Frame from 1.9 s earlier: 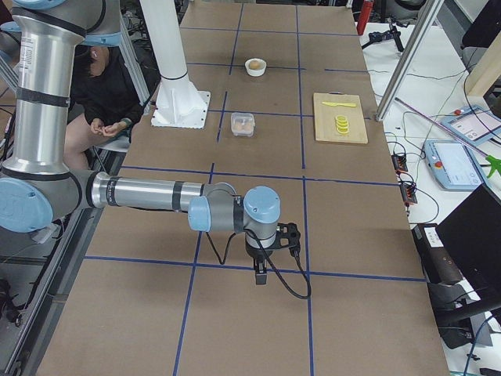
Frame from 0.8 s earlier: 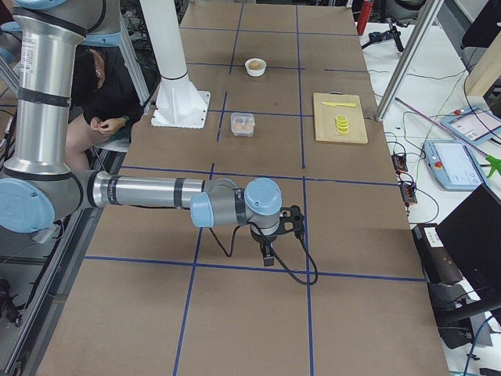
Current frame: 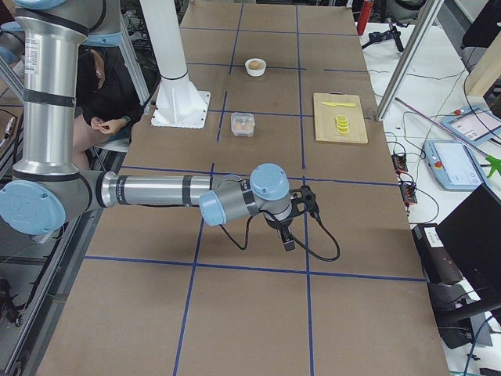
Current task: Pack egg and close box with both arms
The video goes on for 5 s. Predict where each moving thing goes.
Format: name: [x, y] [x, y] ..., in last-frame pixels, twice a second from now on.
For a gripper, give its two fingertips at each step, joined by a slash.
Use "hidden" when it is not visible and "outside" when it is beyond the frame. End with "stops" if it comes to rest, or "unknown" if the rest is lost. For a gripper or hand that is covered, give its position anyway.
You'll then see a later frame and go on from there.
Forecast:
brown egg: [255, 65] [255, 65] [255, 65] [255, 65] [255, 65] [255, 65] [255, 65] [255, 65] [255, 65] [259, 63] [272, 55]
robot's left gripper: outside [291, 17]/[284, 21] [274, 43]/[272, 46] [264, 51]/[264, 56] [259, 57]/[260, 62] [255, 61]/[255, 66] [252, 63]/[252, 69] [253, 65]/[253, 71] [254, 68]/[254, 74] [257, 67]/[256, 71] [274, 52]/[272, 56]

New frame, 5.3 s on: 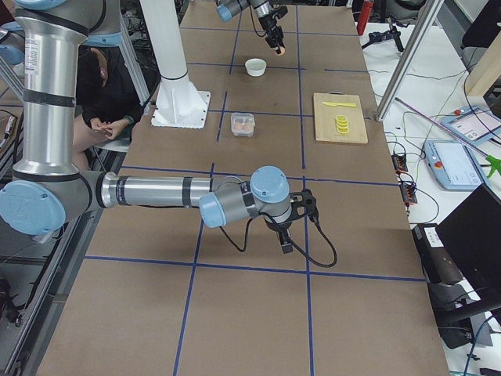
brown egg: [280, 50] [274, 68] [267, 85] [261, 100] [254, 108] [249, 116] stops
robot's left gripper: [281, 51]/[278, 55] [285, 63]/[280, 65] [273, 84]/[265, 86] [262, 107]/[253, 109] [254, 117]/[245, 119] [253, 118]/[244, 119] [253, 117]/[244, 118] [253, 115]/[242, 117] [261, 106]/[249, 109] [280, 90]/[269, 93] [299, 52]/[292, 57]

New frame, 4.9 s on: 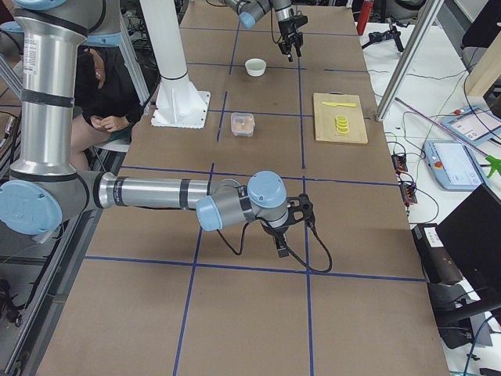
robot's left gripper: [296, 61]/[289, 65] [298, 29]/[291, 37] [296, 2]/[291, 11] outside outside outside outside stops
robot's right gripper: [276, 224]/[283, 250] [276, 224]/[283, 250] [276, 223]/[283, 249] [277, 220]/[284, 246] [276, 199]/[281, 222] [266, 176]/[266, 186] [250, 160]/[250, 160] [242, 131]/[242, 131] [236, 115]/[236, 115] [245, 122]/[245, 122] [261, 136]/[261, 146]

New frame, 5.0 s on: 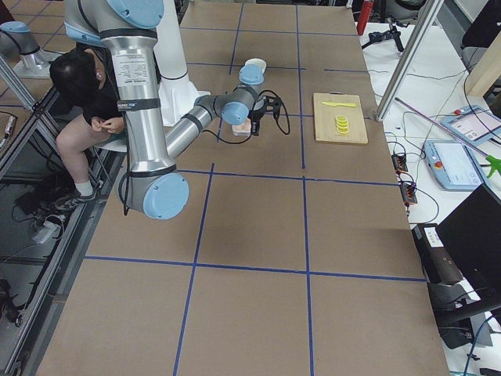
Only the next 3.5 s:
robot's right gripper: [262, 138]/[262, 148] [274, 179]/[280, 198] [265, 223]/[270, 248] [251, 240]/[253, 266] [247, 245]/[248, 271] stops

